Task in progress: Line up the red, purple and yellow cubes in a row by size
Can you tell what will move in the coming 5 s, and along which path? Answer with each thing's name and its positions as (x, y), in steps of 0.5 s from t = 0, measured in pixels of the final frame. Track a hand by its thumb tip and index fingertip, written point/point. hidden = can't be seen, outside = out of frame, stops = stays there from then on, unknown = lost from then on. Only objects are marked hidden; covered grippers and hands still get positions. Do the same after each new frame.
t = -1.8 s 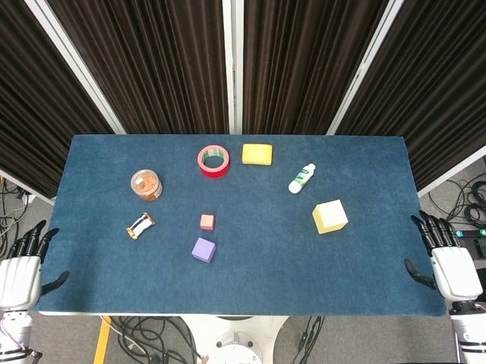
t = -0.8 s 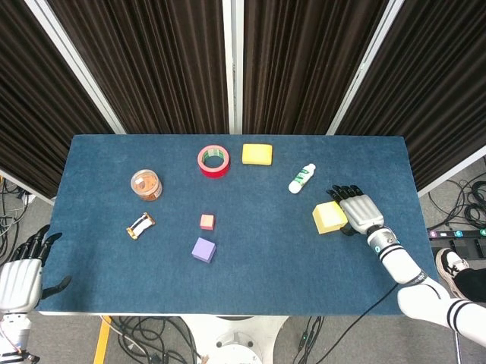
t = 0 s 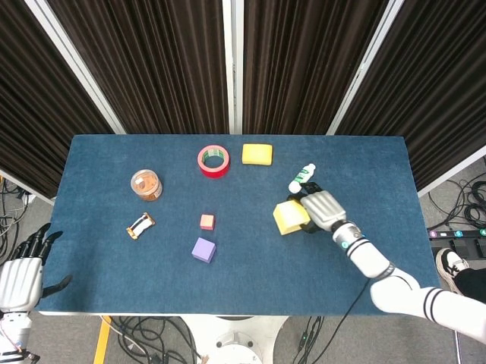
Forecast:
yellow cube: (291, 217) (273, 208) stops
purple cube: (204, 250) (204, 250) (204, 250) (204, 250) (204, 250) (204, 249) (215, 240) (225, 220) (234, 214) stops
left robot hand: (71, 276)/(62, 232) (68, 277)/(58, 233) (83, 263)/(77, 219) (132, 257)/(140, 220) (174, 259)/(190, 227) (193, 259)/(207, 233) (205, 250)/(218, 227) (218, 229)/(226, 206) (230, 222)/(234, 200) (232, 220)/(236, 198) (230, 221)/(235, 189)
right robot hand: (302, 226)/(288, 199) (281, 217)/(271, 189) (291, 216)/(280, 180) (339, 210)/(335, 169) (367, 208)/(366, 166) (373, 210)/(373, 168) (376, 211)/(377, 168) (378, 211)/(378, 168) (377, 210)/(378, 168) (375, 212)/(374, 170) (371, 216)/(368, 174)

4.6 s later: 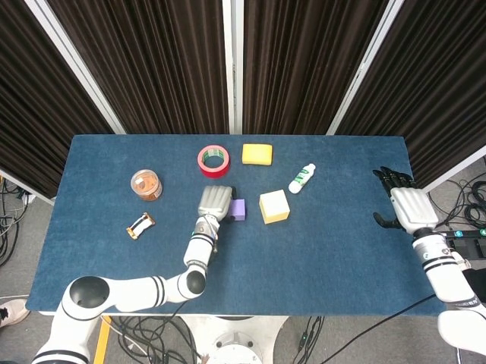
yellow cube: (274, 206) (274, 206) (274, 206) (274, 207) (273, 208) (269, 210) (266, 211) (261, 211) (256, 209) stops
left robot hand: (232, 219)/(235, 197) (229, 221)/(235, 187) (208, 225)/(215, 189) (195, 228)/(201, 190) (193, 231)/(199, 192) (196, 234)/(203, 195) (194, 234)/(201, 196) (194, 235)/(200, 196) stops
right robot hand: (374, 213)/(374, 171) (370, 217)/(367, 174) (332, 223)/(320, 181) (300, 224)/(284, 185) (280, 219)/(268, 188) (274, 221)/(266, 193) (270, 222)/(265, 194) (264, 221)/(258, 193) (259, 220)/(253, 192) (258, 219)/(250, 186) (274, 213)/(266, 177)

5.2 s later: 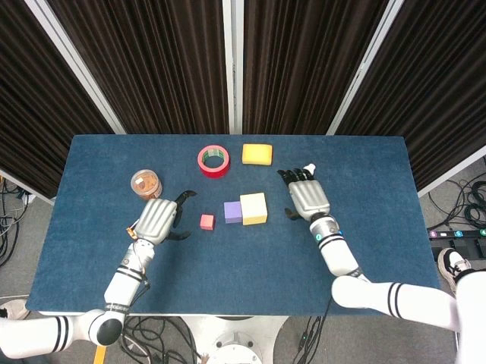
small red cube: (207, 222) (207, 222) (207, 222) (207, 221) (211, 215) (212, 213) (212, 215) (212, 215) (212, 215) (216, 215) (220, 215)
left robot hand: (190, 234)/(196, 193) (204, 232)/(210, 202) (207, 231)/(210, 207) (206, 230)/(210, 212) (210, 222)/(212, 205) (211, 221)/(213, 203) (212, 221)/(213, 204) (208, 219)/(212, 195) (197, 216)/(202, 187) (208, 218)/(212, 189) (213, 218)/(217, 189)
right robot hand: (286, 209)/(278, 171) (352, 200)/(352, 156) (364, 203)/(365, 159) (366, 203)/(368, 159) (365, 204)/(368, 159) (368, 203)/(371, 159) (369, 203)/(371, 159) (368, 202)/(371, 158) (368, 202)/(370, 158) (370, 201)/(373, 157) (371, 202)/(375, 157)

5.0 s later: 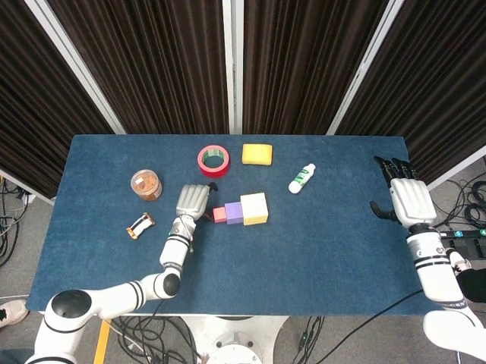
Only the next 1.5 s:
left robot hand: (213, 218)/(217, 190) (212, 218)/(217, 187) (159, 206)/(162, 165) (96, 224)/(90, 184)
right robot hand: (371, 202)/(375, 157) (372, 202)/(376, 157) (374, 210)/(378, 166) (380, 228)/(382, 186)

